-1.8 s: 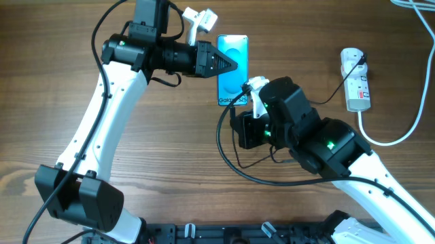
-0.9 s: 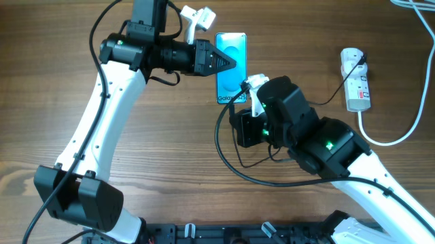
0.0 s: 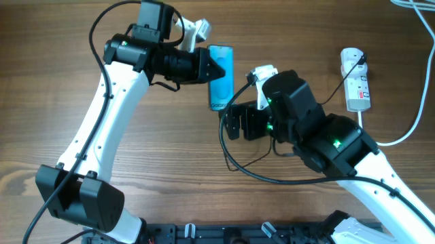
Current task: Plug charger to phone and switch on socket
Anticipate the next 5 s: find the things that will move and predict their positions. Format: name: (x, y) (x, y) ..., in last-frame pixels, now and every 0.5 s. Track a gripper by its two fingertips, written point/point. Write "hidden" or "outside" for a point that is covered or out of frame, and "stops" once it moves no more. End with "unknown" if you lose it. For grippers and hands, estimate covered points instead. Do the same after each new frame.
blue-screen smartphone: (221, 78) (221, 94) (225, 104) (223, 108) (220, 111) stops
robot's left gripper: (223, 74)/(223, 74) (223, 93)/(223, 93) (227, 104)/(227, 104) (225, 107)/(226, 107) (215, 108)/(227, 107) (193, 112)/(221, 108) (143, 68)/(178, 60) stops
robot's right gripper: (222, 113)/(256, 105) (225, 123)/(260, 115) (221, 124)/(255, 120) (220, 124)/(255, 121) (219, 125)/(254, 122) (232, 136)/(268, 133) (330, 79)/(366, 96) (402, 80)/(429, 107) (373, 79)/(401, 98) (370, 79)/(396, 98) (367, 76)/(391, 96)

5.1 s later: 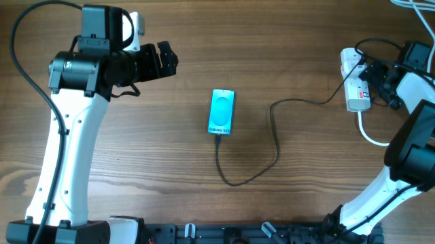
robot's right gripper: (367, 76)/(391, 97) (367, 79)/(391, 100) (366, 79)/(389, 99) (365, 77)/(388, 97) (360, 81)/(382, 102) (383, 77)/(409, 104) (344, 109)/(378, 127) (351, 127)/(389, 142) (349, 128)/(388, 141) (333, 147)/(367, 161) (331, 137)/(373, 139)

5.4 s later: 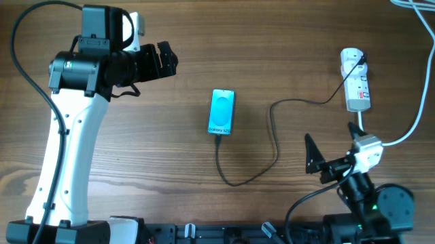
robot's left gripper: (141, 68)/(176, 60) (141, 68)/(176, 60) (141, 69)/(176, 60) (141, 68)/(176, 60) (141, 69)/(176, 60) (141, 68)/(176, 60) (126, 72)/(163, 65) (115, 117)/(153, 113) (119, 121)/(155, 121) (109, 123)/(145, 121) (111, 127)/(147, 124)
robot's right gripper: (307, 134)/(347, 123) (303, 128)/(341, 119) (314, 125)/(352, 122) stops

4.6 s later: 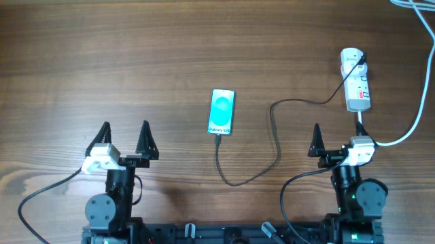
robot's left gripper: (108, 122)/(145, 121) (113, 131)/(147, 127) stops

